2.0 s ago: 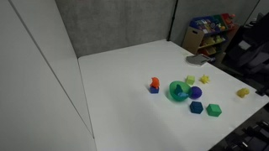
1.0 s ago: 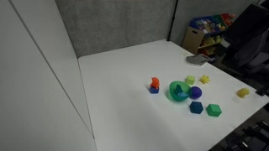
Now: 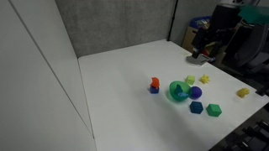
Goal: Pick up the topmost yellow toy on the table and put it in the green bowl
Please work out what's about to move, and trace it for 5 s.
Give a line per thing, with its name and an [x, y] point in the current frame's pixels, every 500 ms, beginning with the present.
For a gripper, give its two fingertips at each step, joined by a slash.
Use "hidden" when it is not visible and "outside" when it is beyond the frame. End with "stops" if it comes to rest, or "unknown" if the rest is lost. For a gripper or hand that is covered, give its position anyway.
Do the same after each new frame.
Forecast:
gripper: [213, 56]/[196, 58] [215, 56]/[199, 56] [221, 55]/[205, 53] [222, 57]/[206, 54] [220, 54]/[204, 50] [218, 55]/[204, 52] [217, 65]/[204, 62] [216, 72]/[204, 70] [214, 76]/[202, 74] [212, 78]/[200, 75] [208, 79]/[200, 78]

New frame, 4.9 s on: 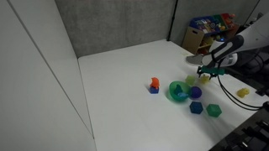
yellow star toy: [205, 79] [202, 76] [199, 71] [196, 70] [193, 79] [188, 86] [187, 89] stops
gripper: [209, 79]/[199, 77] [205, 77]/[200, 76] [201, 66]/[196, 64] [199, 70]/[193, 69] [195, 80]/[189, 79] [191, 84]/[184, 84] [194, 82]/[181, 81] [203, 72]/[188, 72] [215, 56]/[200, 56] [243, 40]/[227, 41] [259, 32]/[245, 35]

